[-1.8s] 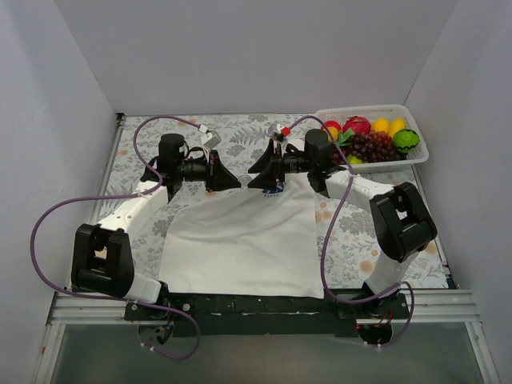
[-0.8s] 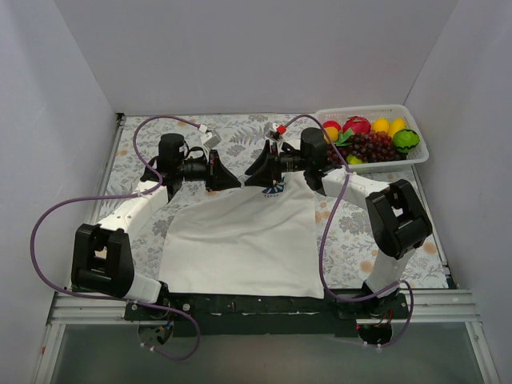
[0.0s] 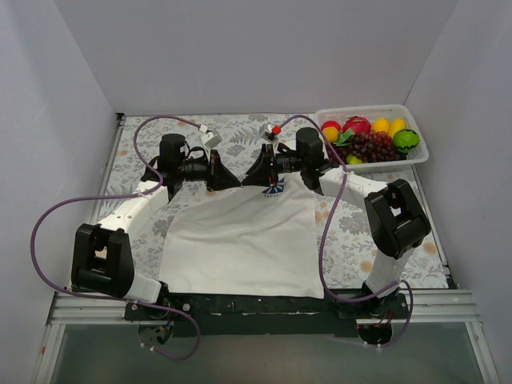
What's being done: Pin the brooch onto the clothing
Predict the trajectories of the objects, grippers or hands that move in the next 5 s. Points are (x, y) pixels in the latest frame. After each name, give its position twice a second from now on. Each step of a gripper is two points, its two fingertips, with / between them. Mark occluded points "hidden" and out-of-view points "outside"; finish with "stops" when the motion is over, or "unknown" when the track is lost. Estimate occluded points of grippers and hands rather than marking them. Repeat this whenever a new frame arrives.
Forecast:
small round brooch: (244, 180) (242, 178) (242, 176) (243, 175) (243, 174) (244, 176) (243, 176) (242, 175) (240, 171) (228, 160) hidden
robot's left gripper: (242, 183)/(242, 184) (241, 182)/(241, 182) (240, 179)/(240, 180) (239, 178)/(240, 178) (240, 179)/(241, 180) (241, 180)/(241, 180) (240, 180)/(241, 180) (240, 179)/(240, 179) (235, 174)/(236, 175) (225, 164)/(226, 164) (222, 156)/(223, 156)
robot's right gripper: (242, 181)/(242, 178) (242, 180)/(242, 180) (242, 178)/(242, 178) (253, 180)/(255, 165) (254, 178)/(255, 161) (247, 179)/(246, 169) (245, 179)/(244, 173) (241, 177)/(240, 173) (249, 177)/(248, 162) (250, 177)/(250, 161) (254, 189)/(256, 173)

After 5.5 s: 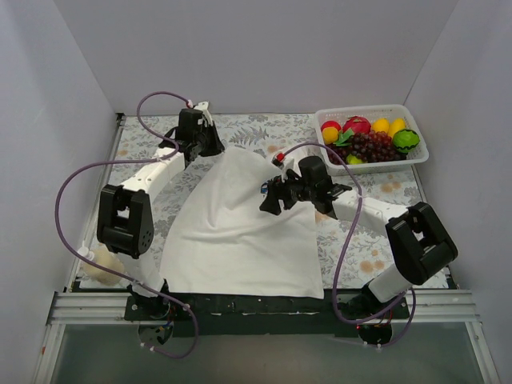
white T-shirt with daisy print: (244, 226) (243, 221) (244, 211) (243, 204) (242, 203) (242, 203) (242, 203) (242, 203) (242, 203) (243, 198) (248, 196)
robot's left gripper: (222, 148)/(223, 147) (209, 142)/(210, 142) (194, 140)/(194, 140) (188, 133)/(205, 125) (178, 146)/(200, 133) (167, 190)/(189, 172) (160, 243)/(179, 220) (158, 250)/(174, 224) (159, 247)/(175, 222) (163, 248)/(181, 224) (183, 262)/(197, 248)
robot's right gripper: (260, 207)/(270, 197) (279, 215)/(294, 207) (271, 193)/(287, 187) (274, 187)/(293, 182) (275, 173)/(296, 165) (294, 206)/(315, 200) (309, 248)/(329, 246) (306, 257)/(320, 257) (308, 269)/(308, 269) (324, 230)/(324, 230) (336, 218)/(336, 218)

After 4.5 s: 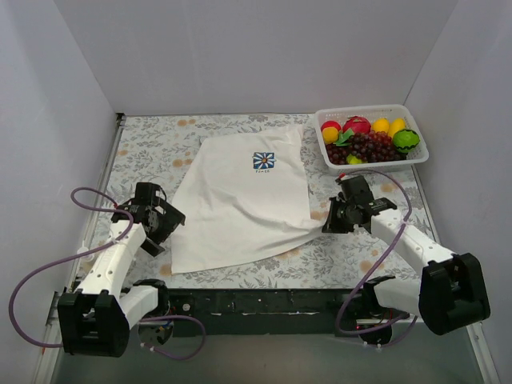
white T-shirt with daisy print: (243, 198) (248, 196) (248, 196) (248, 196) (250, 185) (248, 157) (243, 124) (239, 148) (245, 163) (247, 120) (244, 94)
robot's left gripper: (163, 248)/(181, 224) (183, 262)/(197, 248) (190, 270)/(202, 260) (195, 271)/(199, 267) (202, 237)/(204, 237) (208, 134)/(209, 134) (168, 58)/(170, 58) (120, 35)/(122, 35) (163, 46)/(165, 45) (150, 34)/(151, 33) (106, 18)/(108, 17)
robot's right gripper: (324, 230)/(324, 230) (336, 218)/(336, 218) (335, 218)/(335, 218) (334, 218)/(334, 218) (327, 211)/(327, 211) (317, 139)/(317, 139) (332, 80)/(332, 80) (371, 71)/(371, 71) (358, 67)/(358, 67) (334, 32)/(334, 32) (377, 36)/(377, 36)

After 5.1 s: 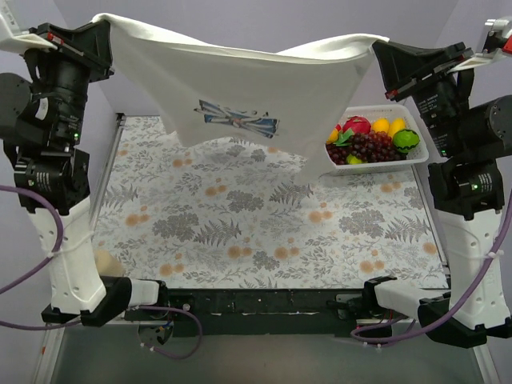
white T-shirt with daisy print: (244, 92) (242, 156) (242, 133) (245, 96) (240, 141) (235, 166) (218, 87) (229, 106) (235, 144) (237, 168) (238, 181)
robot's left gripper: (102, 19)/(103, 18) (127, 29)/(129, 28) (152, 39)/(153, 38) (102, 18)/(103, 17) (110, 30)/(112, 29) (142, 52)/(143, 52) (109, 17)/(110, 16) (116, 42)/(117, 41) (156, 174)/(157, 173) (160, 209)/(161, 208) (158, 231)/(159, 230)
robot's right gripper: (379, 39)/(379, 39) (369, 52)/(369, 52) (332, 53)/(332, 53) (379, 41)/(379, 41) (378, 50)/(378, 50) (332, 64)/(332, 64) (316, 11)/(316, 11) (329, 50)/(329, 50) (321, 173)/(321, 173) (318, 232)/(318, 232) (320, 258)/(320, 258)

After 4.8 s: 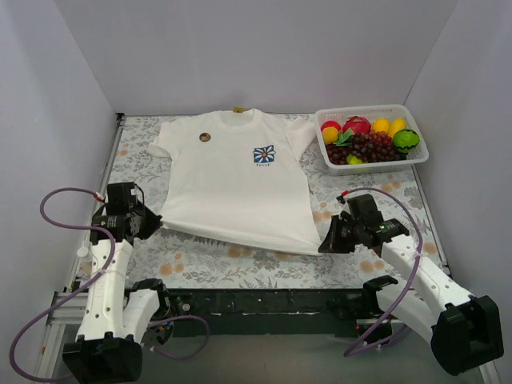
white T-shirt with daisy print: (238, 178) (238, 186) (238, 191) (238, 196) (238, 197) (238, 197) (238, 197) (238, 197) (237, 197) (236, 197) (231, 194)
small round brooch: (205, 137) (205, 143) (205, 147) (205, 148) (205, 148) (205, 148) (205, 148) (205, 148) (204, 148) (202, 148) (195, 148)
robot's left gripper: (158, 224)/(159, 223) (157, 241)/(158, 239) (155, 248)/(156, 247) (141, 253)/(162, 226) (149, 222)/(167, 200) (168, 162)/(169, 161) (172, 144)/(173, 143) (159, 160)/(160, 159) (148, 163)/(148, 162) (144, 163)/(144, 162) (134, 162)/(135, 161)
robot's right gripper: (320, 249)/(320, 249) (321, 265)/(321, 265) (322, 269)/(322, 269) (311, 270)/(331, 270) (299, 229)/(321, 227) (277, 179)/(298, 176) (268, 175)/(289, 173) (269, 175)/(290, 175) (266, 178)/(286, 179) (266, 160)/(286, 160) (277, 148)/(298, 148)

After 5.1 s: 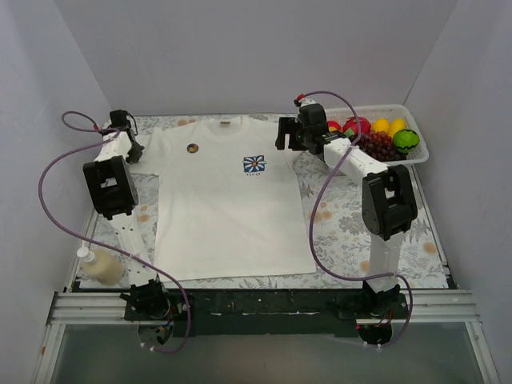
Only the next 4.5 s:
robot's left gripper: (135, 161)/(136, 161) (192, 150)/(193, 149) (228, 195)/(229, 195) (229, 204)/(230, 204) (227, 208)/(228, 207) (226, 208)/(227, 207) (232, 211)/(233, 211) (239, 224)/(240, 224) (236, 234)/(236, 234) (233, 242)/(234, 242)
robot's right gripper: (277, 144)/(298, 143) (280, 147)/(292, 146) (282, 152)/(289, 151) (289, 151)/(289, 151) (302, 146)/(302, 146) (301, 170)/(321, 168) (296, 158)/(301, 157) (289, 203)/(289, 203) (290, 211)/(290, 211) (291, 214)/(291, 214)

